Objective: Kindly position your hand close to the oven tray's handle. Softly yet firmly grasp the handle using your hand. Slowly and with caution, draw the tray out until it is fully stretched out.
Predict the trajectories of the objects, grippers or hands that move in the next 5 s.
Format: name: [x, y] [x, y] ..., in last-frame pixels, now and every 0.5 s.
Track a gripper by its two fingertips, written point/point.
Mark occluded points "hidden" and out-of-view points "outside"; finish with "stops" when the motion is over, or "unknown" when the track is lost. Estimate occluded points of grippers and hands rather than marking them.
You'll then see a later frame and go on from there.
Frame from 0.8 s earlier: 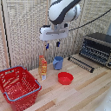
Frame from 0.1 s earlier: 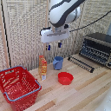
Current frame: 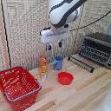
gripper: [61, 46]/[51, 49] [65, 44]/[56, 48] [69, 43]/[61, 48] [69, 44]/[63, 51] [77, 44]/[71, 52] [86, 47]/[80, 54] [90, 49]/[85, 56] [93, 47]/[87, 54] [98, 48]/[91, 55] [101, 49]/[95, 55] [103, 51]/[96, 57]

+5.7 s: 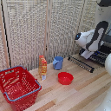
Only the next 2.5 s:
black oven tray: [100, 50] [100, 50] [98, 51] [96, 52] stops
gripper: [101, 53]/[99, 54] [101, 52]/[100, 53] [97, 53]/[97, 54] [94, 54]/[93, 55] [93, 53]/[91, 56] [92, 50]/[87, 55]

